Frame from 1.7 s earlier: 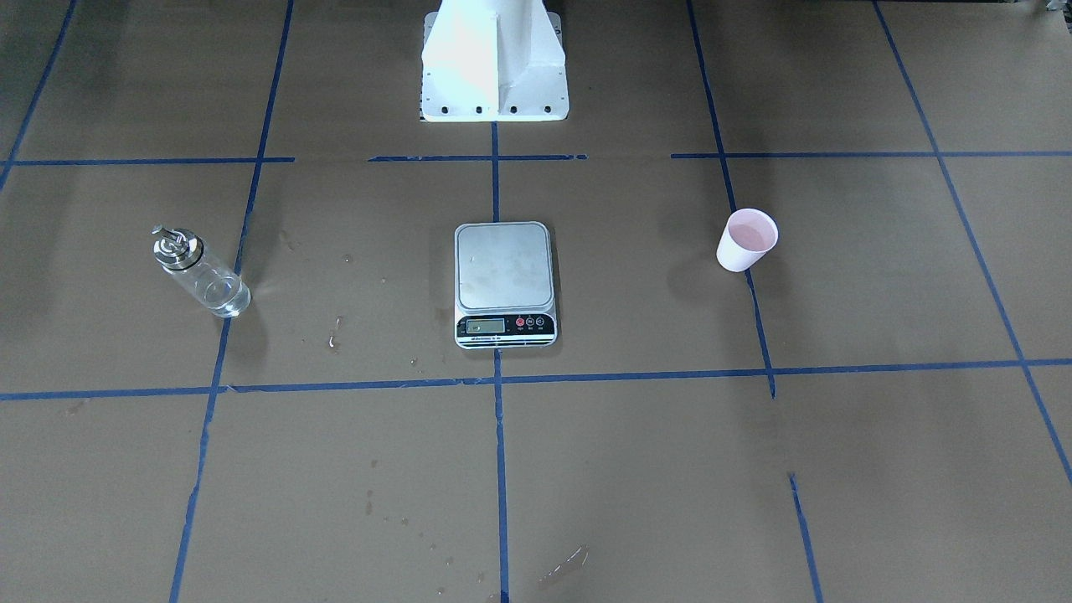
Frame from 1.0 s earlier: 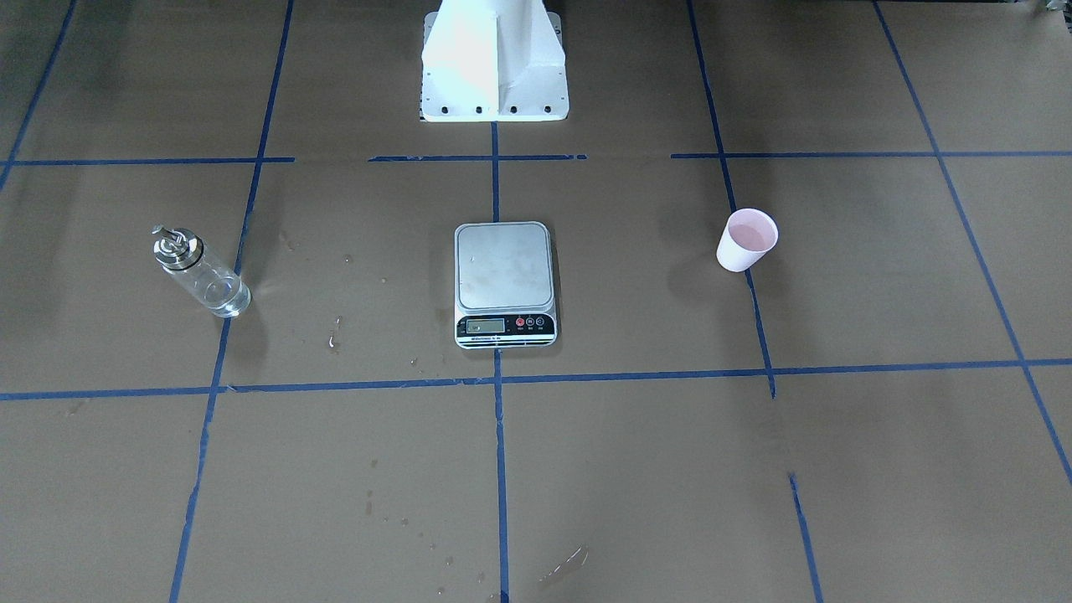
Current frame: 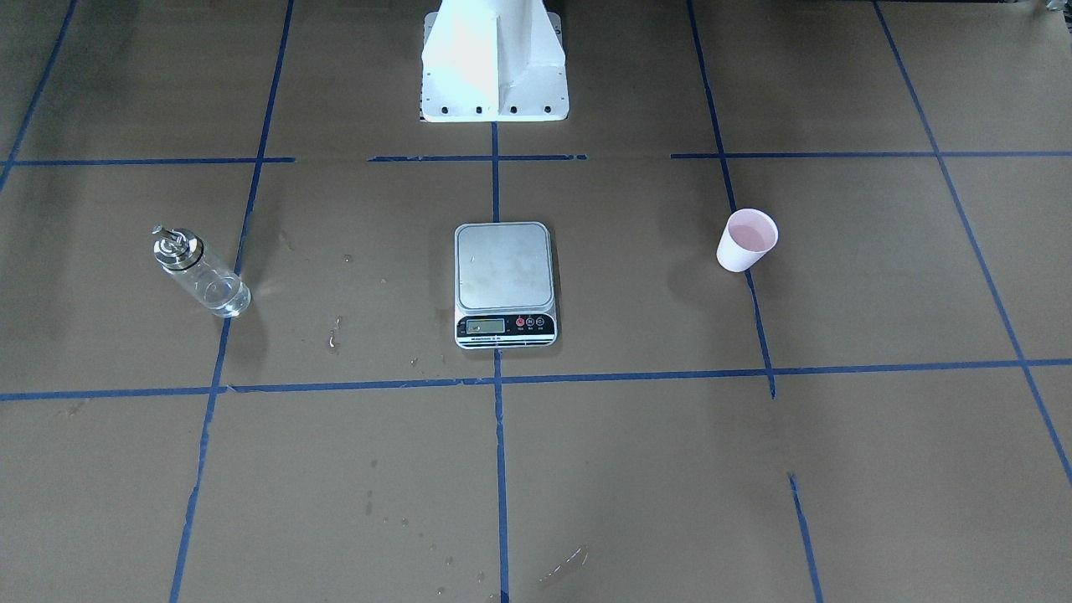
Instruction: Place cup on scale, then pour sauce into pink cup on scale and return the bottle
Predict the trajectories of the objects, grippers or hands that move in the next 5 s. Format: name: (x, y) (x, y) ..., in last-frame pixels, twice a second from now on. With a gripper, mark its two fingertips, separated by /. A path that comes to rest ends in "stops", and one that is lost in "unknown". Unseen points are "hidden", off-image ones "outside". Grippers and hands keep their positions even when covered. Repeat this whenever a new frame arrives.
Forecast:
pink cup: (745, 240) (745, 240) (745, 240) (745, 240) (745, 240) (739, 239) (702, 236) (655, 238) (596, 246) (537, 254) (498, 259)
right gripper: outside outside outside (800, 230)/(858, 244) (777, 230)/(816, 238) (752, 229)/(774, 233) (722, 228)/(735, 233) (678, 232)/(687, 237) (619, 241)/(627, 245) (559, 250)/(568, 254) (546, 254)/(565, 260)

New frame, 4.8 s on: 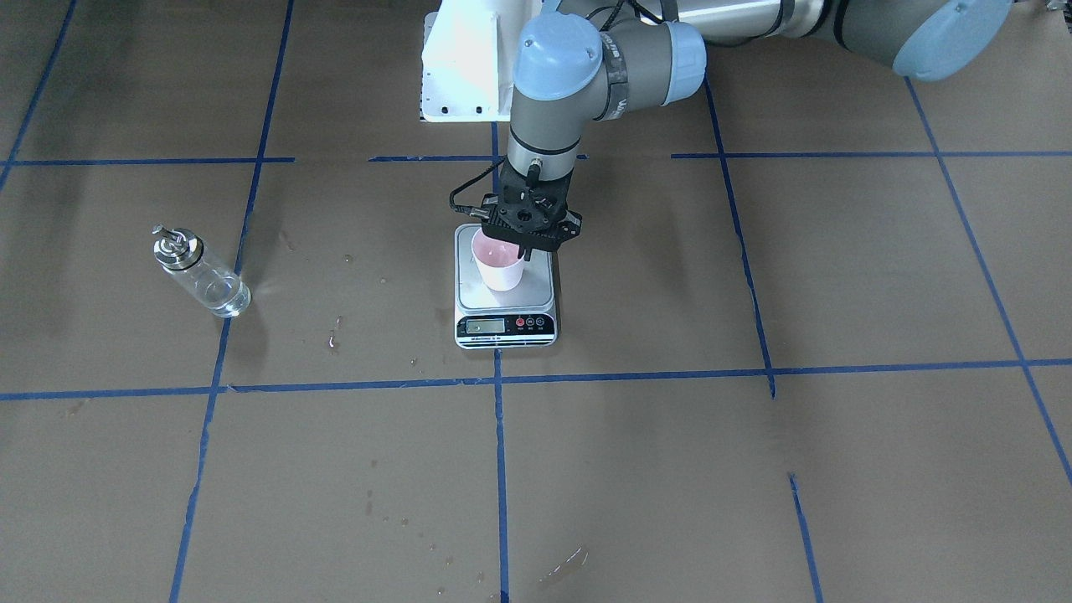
left gripper: outside outside outside outside outside (138, 179)/(211, 171) (153, 211)/(231, 203) (167, 243)/(251, 236) (162, 253)/(242, 246) (154, 261)/(231, 253) (155, 269)/(230, 260)
right gripper: (519, 256)/(528, 260) (601, 248)/(643, 262) (682, 240)/(759, 264) (869, 238)/(965, 266) outside outside outside outside outside outside outside

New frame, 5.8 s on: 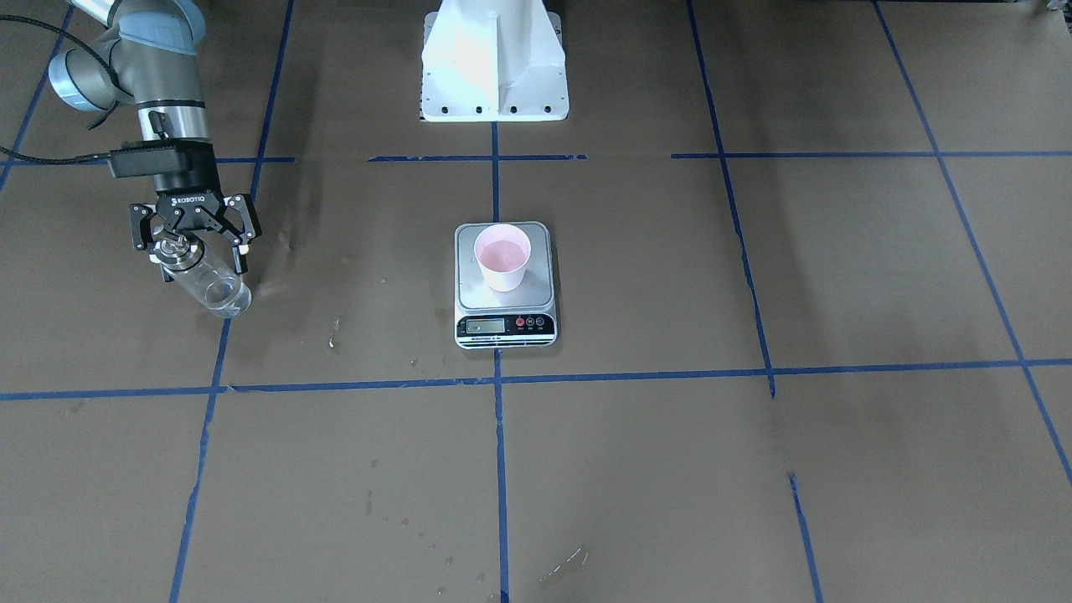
clear glass bottle with metal spout: (203, 275) (195, 274) (187, 274) (179, 273) (199, 280) (225, 289) (283, 279) (345, 266) (370, 264) stops
left gripper: (167, 280)/(241, 271) (160, 282)/(231, 274) (154, 284)/(221, 277) (147, 286)/(211, 279) (168, 295)/(233, 290) (193, 305)/(260, 302) (259, 290)/(317, 292) (331, 271)/(378, 280) (368, 265)/(401, 277) (380, 268)/(400, 282) (389, 270)/(398, 284)

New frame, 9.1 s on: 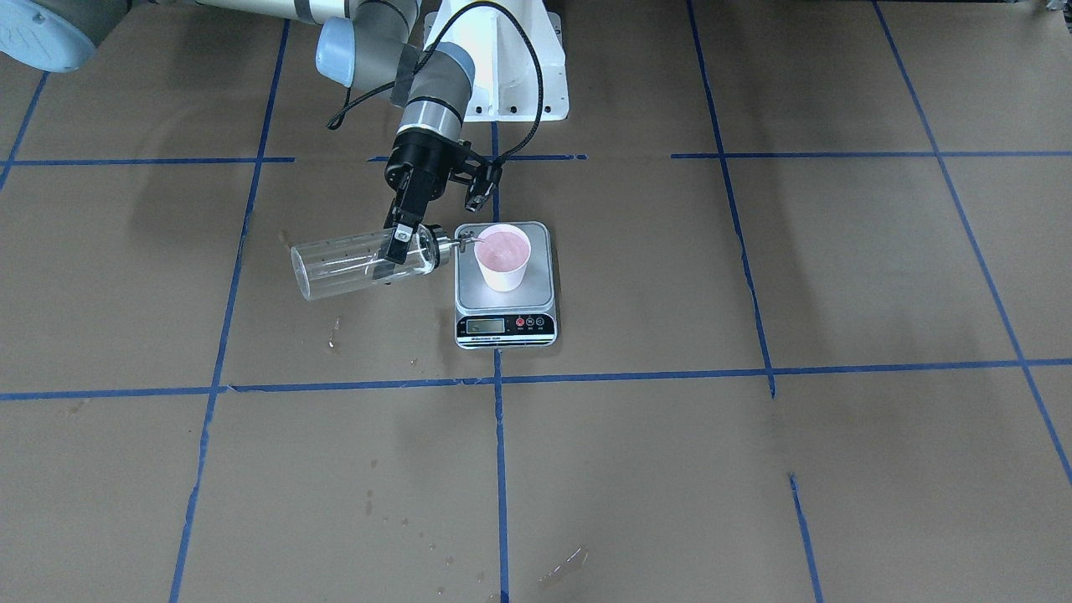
clear glass bottle with metal spout: (367, 261) (367, 259) (368, 257) (368, 255) (361, 246) (326, 243) (280, 244) (242, 246) (237, 254) (232, 262) (228, 263)
left gripper: (394, 261)/(397, 275) (385, 258)/(400, 272) (375, 255)/(402, 268) (366, 252)/(405, 265) (340, 254)/(394, 258) (298, 256)/(356, 256) (251, 258)/(310, 255) (212, 261)/(270, 256) (207, 268)/(265, 265) (202, 276)/(260, 274) (195, 274)/(264, 272)

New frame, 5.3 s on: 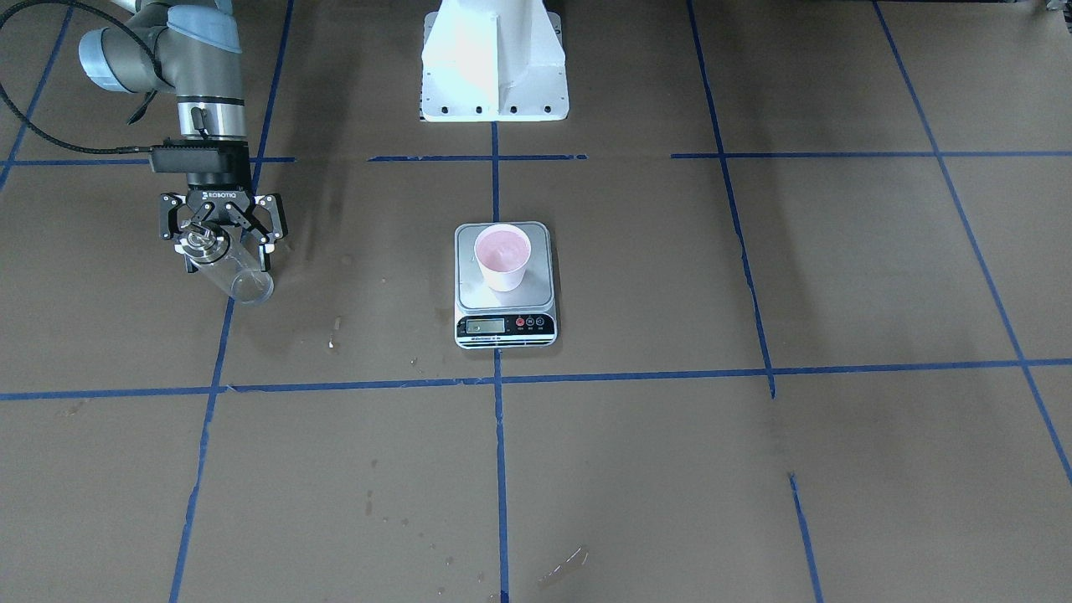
left gripper: (191, 273)/(266, 270) (191, 262)/(266, 259) (189, 249)/(264, 245) (185, 228)/(256, 222) outside outside outside outside outside outside outside

